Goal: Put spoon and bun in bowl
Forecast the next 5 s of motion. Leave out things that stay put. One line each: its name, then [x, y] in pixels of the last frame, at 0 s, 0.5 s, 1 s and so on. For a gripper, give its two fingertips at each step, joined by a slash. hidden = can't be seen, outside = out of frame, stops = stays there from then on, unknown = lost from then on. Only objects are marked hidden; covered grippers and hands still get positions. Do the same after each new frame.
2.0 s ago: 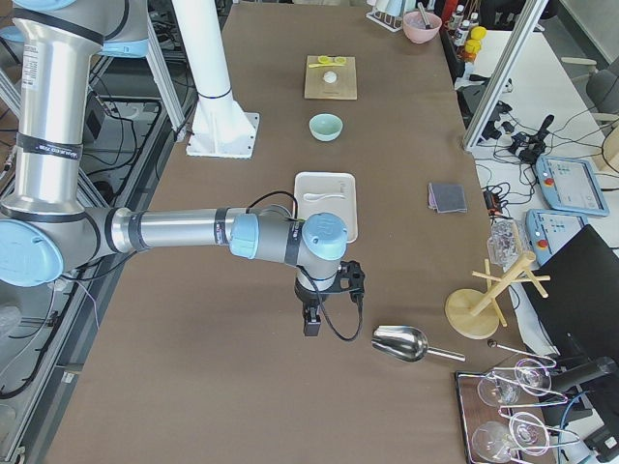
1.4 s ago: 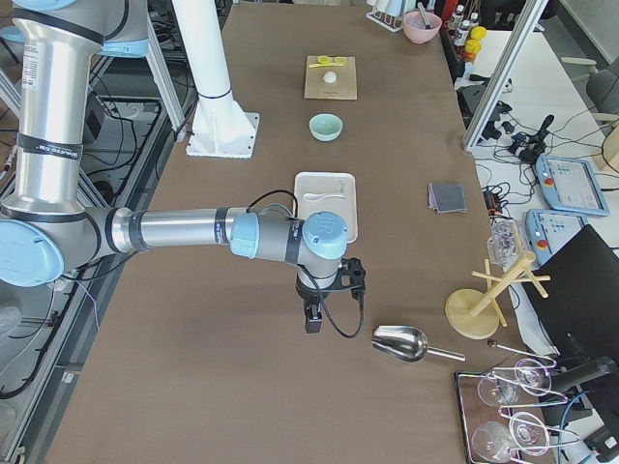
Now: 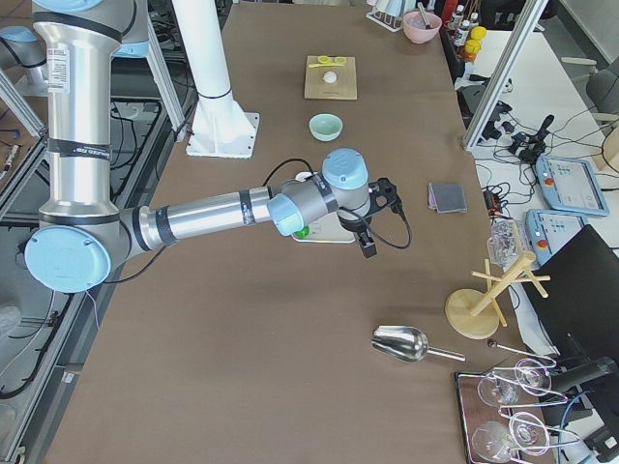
white spoon: hidden [322, 196] [322, 196] [322, 196] [322, 196] [324, 183] [327, 161] [330, 139] [331, 135] stops
robot's left gripper: outside outside/[348, 4] [358, 5]/[348, 9] [358, 5]/[348, 9] [358, 5]/[348, 10] [358, 5]/[348, 10] [358, 5]/[348, 10] [358, 6]/[348, 10] [358, 6]/[347, 10] [357, 8]/[347, 12] [356, 16]/[347, 20]
robot's right gripper: [353, 225]/[367, 252] [349, 195]/[358, 218] [334, 185]/[343, 204] [327, 182]/[334, 197] [327, 190]/[332, 201] [329, 194]/[331, 198] [333, 180]/[333, 184] [338, 144]/[336, 147] [339, 129]/[336, 131] [334, 125]/[331, 129] [344, 115]/[335, 130]

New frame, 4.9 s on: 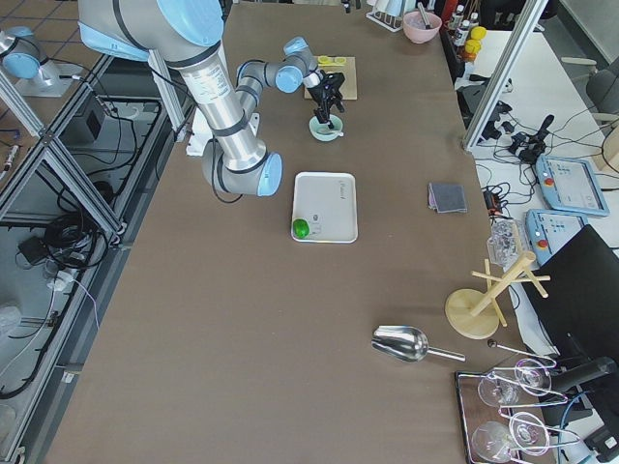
white bun: hidden hidden hidden [330, 77] [328, 85] [326, 96] [323, 108] [318, 122] [320, 124] stops
robot's left gripper: [356, 13]/[347, 17] [351, 42]/[343, 48] [341, 67]/[334, 75] [336, 77]/[331, 83] [334, 80]/[333, 81] [339, 91]/[338, 91] [327, 109]/[326, 110] [324, 114]/[322, 116] [328, 105]/[324, 112] [342, 84]/[335, 91] [354, 49]/[345, 56]
robot's right gripper: [342, 115]/[333, 129] [354, 126]/[352, 143] [365, 151]/[371, 170] [366, 158]/[375, 178] [367, 159]/[376, 179] [366, 177]/[377, 199] [360, 201]/[372, 225] [357, 207]/[369, 231] [354, 214]/[364, 239] [337, 249]/[344, 277] [330, 288]/[337, 320]

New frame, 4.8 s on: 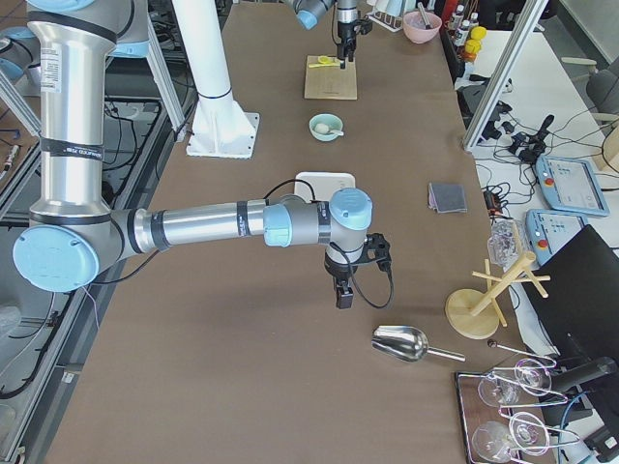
robot's left gripper: [348, 66]/[341, 72] [359, 22]/[350, 30] outside/[340, 6] outside/[335, 3] outside stops
robot's right gripper: [333, 273]/[340, 303] [325, 301]/[333, 334] [322, 306]/[329, 340] stops

